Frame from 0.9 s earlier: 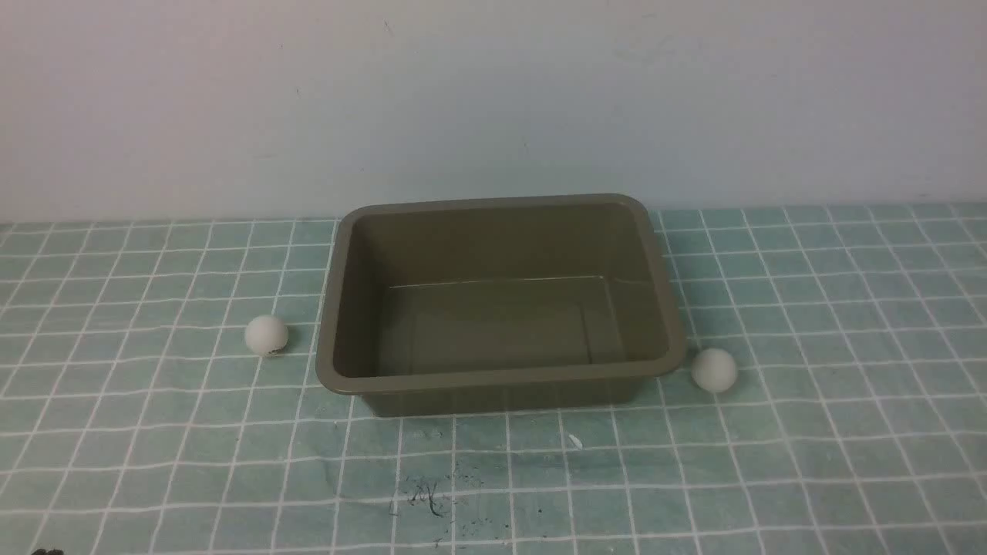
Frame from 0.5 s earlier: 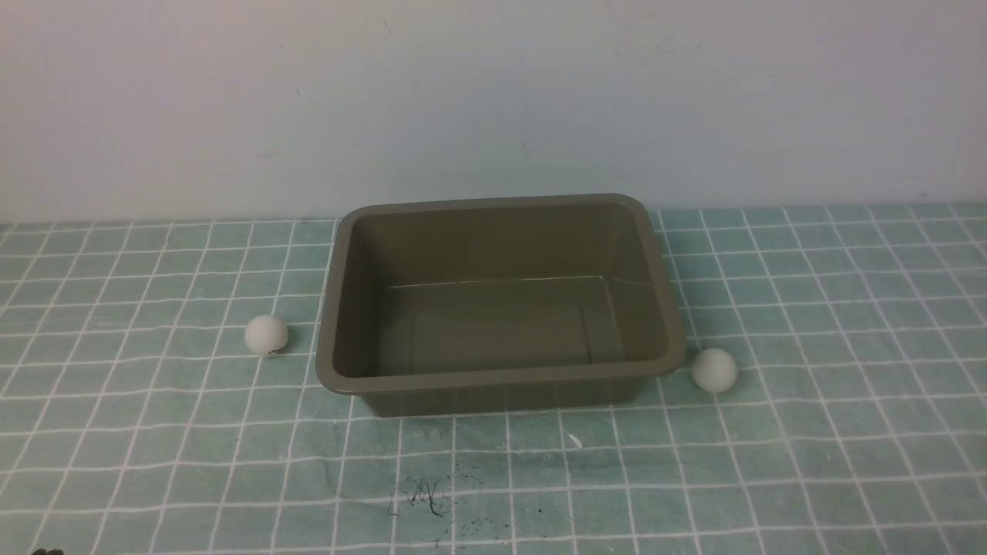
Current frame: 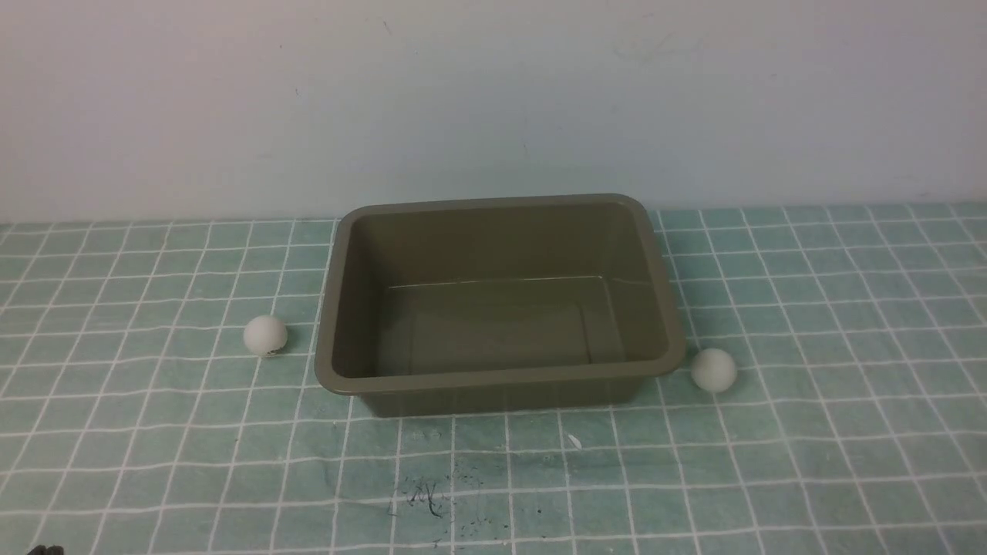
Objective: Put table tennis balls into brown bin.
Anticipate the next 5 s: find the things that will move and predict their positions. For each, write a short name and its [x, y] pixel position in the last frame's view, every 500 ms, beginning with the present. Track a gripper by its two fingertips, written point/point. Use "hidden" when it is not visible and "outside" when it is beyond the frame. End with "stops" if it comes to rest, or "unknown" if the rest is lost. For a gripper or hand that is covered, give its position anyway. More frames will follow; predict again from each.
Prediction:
white table tennis ball: [265, 335] [265, 335] [265, 335] [265, 335] [265, 335] [262, 252] [386, 331] [467, 347] [520, 333] [551, 319] [557, 314]
white table tennis ball: [714, 370] [714, 370] [714, 370] [714, 370] [714, 370] [714, 370] [714, 370] [713, 349] [697, 273] [630, 319] [597, 319]
robot's left gripper: outside outside [95, 413]/[95, 413] [214, 340]/[218, 340] [248, 329]/[301, 328] [241, 279]/[278, 280] [380, 285]/[426, 293] [253, 187]/[261, 189] [27, 122]/[27, 122] [55, 359]/[55, 359] [91, 279]/[91, 279]
robot's right gripper: outside outside outside outside outside [946, 372]/[948, 372] [741, 344]/[787, 346] [693, 371]/[730, 369] [648, 224]/[687, 223] [621, 194]/[671, 180] outside

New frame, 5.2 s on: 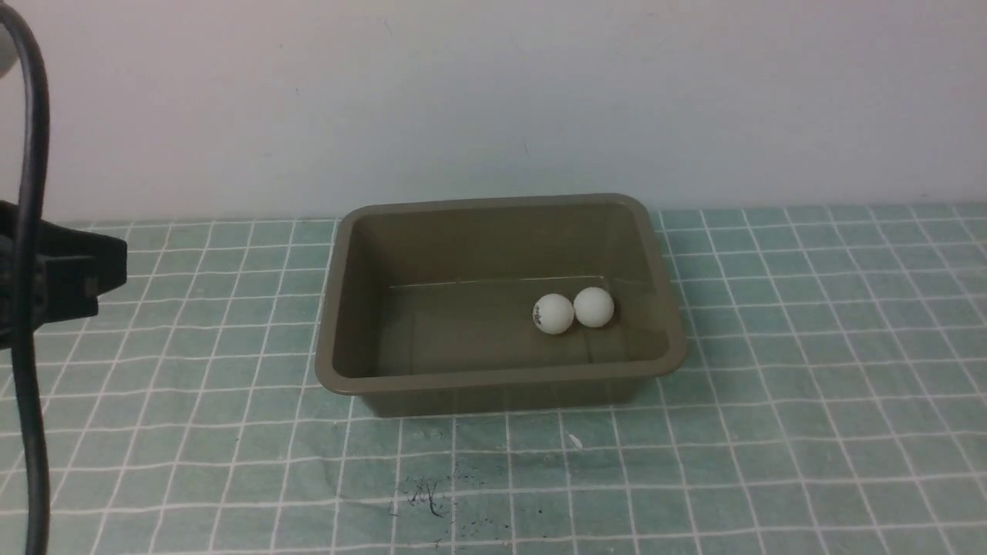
white table tennis ball: [554, 315] [535, 328] [515, 339] [509, 345] stops
robot's left gripper: [107, 260]/[107, 260] [55, 298]/[55, 298] outside outside outside stops

